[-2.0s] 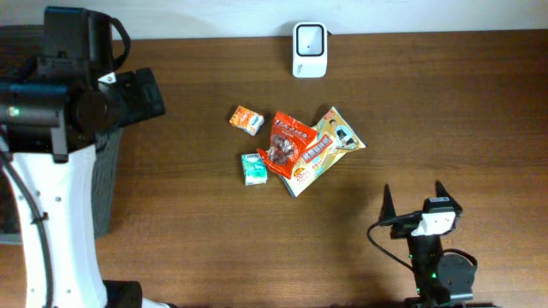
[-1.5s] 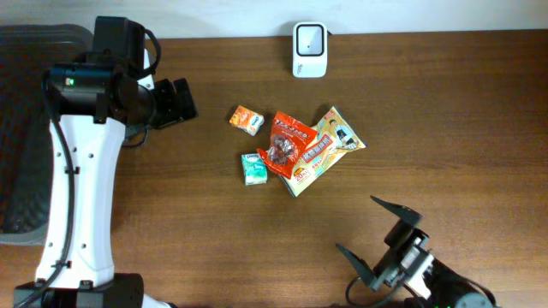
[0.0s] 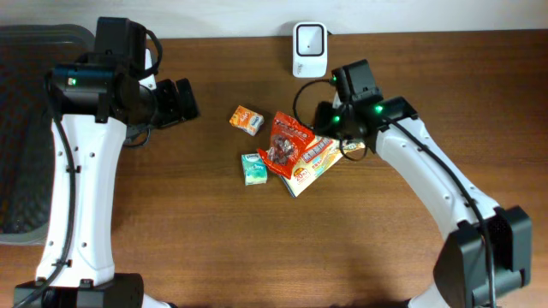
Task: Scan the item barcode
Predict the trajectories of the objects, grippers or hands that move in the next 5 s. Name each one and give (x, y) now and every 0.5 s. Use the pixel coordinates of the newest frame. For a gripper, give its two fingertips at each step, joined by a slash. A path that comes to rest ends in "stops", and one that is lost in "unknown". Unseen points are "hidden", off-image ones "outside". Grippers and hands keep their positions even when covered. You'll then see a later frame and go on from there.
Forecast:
large yellow wipes pack: (321, 151) (324, 158) (337, 163) (336, 163) (335, 163) (335, 163) (338, 168) (344, 175) (346, 174) (331, 156) (328, 153)
red snack bag: (287, 144) (285, 140) (308, 137) (295, 133) (282, 129) (279, 127) (279, 125) (280, 124) (281, 123) (276, 121) (275, 121)
robot's right gripper: (321, 122)/(321, 122) (325, 147)/(326, 147) (333, 134)/(333, 134) (297, 139)/(297, 139) (296, 128)/(296, 128) (352, 154)/(352, 154) (363, 180)/(363, 180) (351, 180)/(353, 180) (340, 182)/(344, 183) (320, 156)/(320, 156) (352, 145)/(352, 145)

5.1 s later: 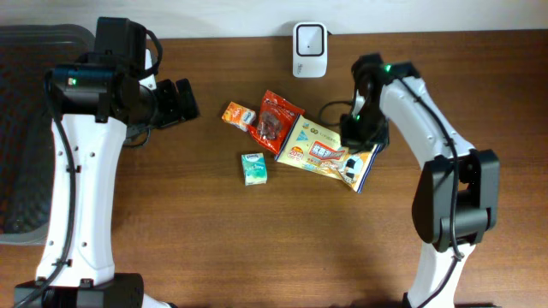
large yellow wipes pack: (328, 153) (333, 157) (337, 162) (348, 179) (344, 174) (331, 156) (331, 157) (332, 158) (336, 161) (342, 164) (343, 165)
robot's right gripper: (350, 153)/(350, 153) (379, 181)/(379, 181) (343, 165)/(343, 165) (361, 172)/(361, 172) (334, 171)/(334, 172) (334, 135)/(334, 135) (340, 162)/(340, 162) (354, 164)/(354, 164) (336, 185)/(336, 185) (360, 164)/(360, 164) (363, 189)/(363, 189)

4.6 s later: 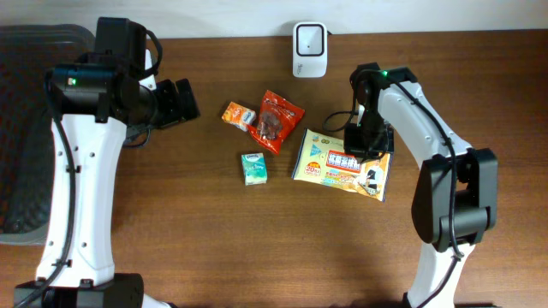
large yellow wipes pack: (343, 165) (343, 165) (343, 165) (343, 165) (343, 165) (343, 165) (343, 165) (344, 165) (331, 162) (289, 144) (246, 125)
robot's left gripper: (145, 127)/(191, 109) (145, 127)/(191, 109) (145, 127)/(191, 109) (145, 126)/(191, 108) (206, 121)/(249, 114) (263, 143)/(296, 144) (283, 162)/(311, 162) (295, 165)/(316, 165) (304, 168)/(304, 168) (261, 123)/(261, 123) (210, 96)/(210, 96)
robot's right gripper: (359, 162)/(360, 162) (363, 178)/(363, 178) (346, 113)/(386, 120) stops

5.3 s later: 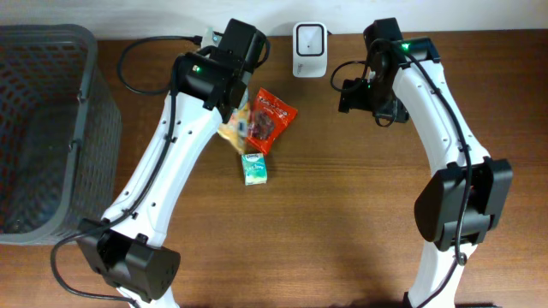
large yellow wipes pack: (233, 120) (230, 127) (244, 150) (259, 156) (259, 154) (264, 156) (270, 158) (280, 159) (279, 144) (259, 85) (268, 98)
teal tissue pack: (254, 169) (254, 169) (261, 173) (265, 180) (265, 181) (267, 183) (270, 185) (274, 189) stops
robot's left gripper: (192, 88)/(192, 88) (205, 93)/(205, 93) (247, 111)/(247, 111) (278, 106)/(299, 107) (179, 107)/(204, 102) (203, 141)/(207, 140) (209, 164)/(244, 156) (232, 160)/(256, 155) (248, 136)/(248, 136) (258, 63)/(258, 63) (300, 85)/(300, 85)
robot's right gripper: (346, 109)/(386, 117) (346, 109)/(386, 117) (346, 109)/(386, 117) (346, 110)/(386, 118) (321, 107)/(343, 112) (304, 129)/(311, 130) (300, 145)/(308, 148) (340, 117)/(357, 120) (364, 124)/(379, 126) (430, 108)/(448, 113) (442, 107)/(460, 112)

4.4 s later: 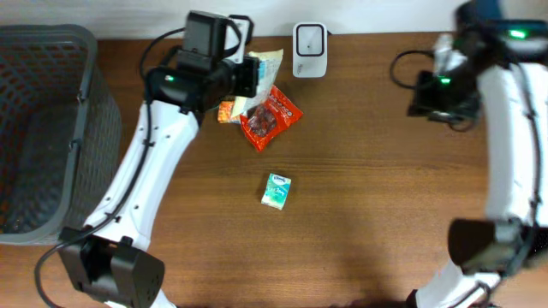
large yellow wipes pack: (257, 82) (266, 95) (275, 108) (282, 120) (280, 125) (278, 130) (274, 133) (274, 133) (278, 134) (286, 135) (294, 136)
robot's left gripper: (251, 68)/(251, 68) (287, 75)/(287, 75) (329, 118)/(329, 118) (228, 112)/(257, 106) (243, 104)/(248, 103) (236, 128)/(236, 128) (227, 128)/(233, 127) (206, 97)/(247, 94) (219, 123)/(255, 120) (250, 128)/(250, 128) (247, 70)/(247, 70)
robot's right gripper: (412, 111)/(428, 115) (442, 107)/(460, 112) (442, 107)/(460, 112) (440, 106)/(458, 112) (407, 119)/(421, 124) (399, 128)/(413, 133) (395, 125)/(417, 133) (382, 116)/(410, 126) (376, 123)/(403, 134) stops

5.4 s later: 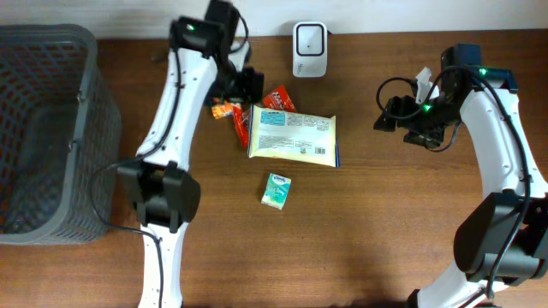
large yellow wipes pack: (294, 136) (297, 137) (304, 138) (301, 123) (262, 95) (276, 104) (302, 119) (286, 108) (261, 92) hidden (278, 124)
red snack bag: (262, 116) (262, 116) (264, 116) (263, 117) (258, 119) (255, 119) (253, 116) (254, 117) (256, 121) (255, 120) (250, 116)
robot's left gripper: (230, 107)/(263, 106) (252, 141)/(279, 140) (262, 148)/(281, 146) (274, 138)/(274, 138) (243, 85)/(243, 85) (265, 95)/(265, 95) (288, 123)/(288, 123) (275, 89)/(275, 89) (229, 69)/(229, 69) (252, 85)/(252, 85) (267, 94)/(267, 94)
robot's right gripper: (376, 126)/(403, 138) (376, 126)/(403, 138) (376, 127)/(403, 138) (376, 127)/(403, 138) (377, 127)/(404, 139) (377, 128)/(405, 139) (391, 131)/(418, 144) (377, 126)/(405, 133) (355, 124)/(384, 125) (369, 128)/(401, 133) (378, 131)/(412, 137)

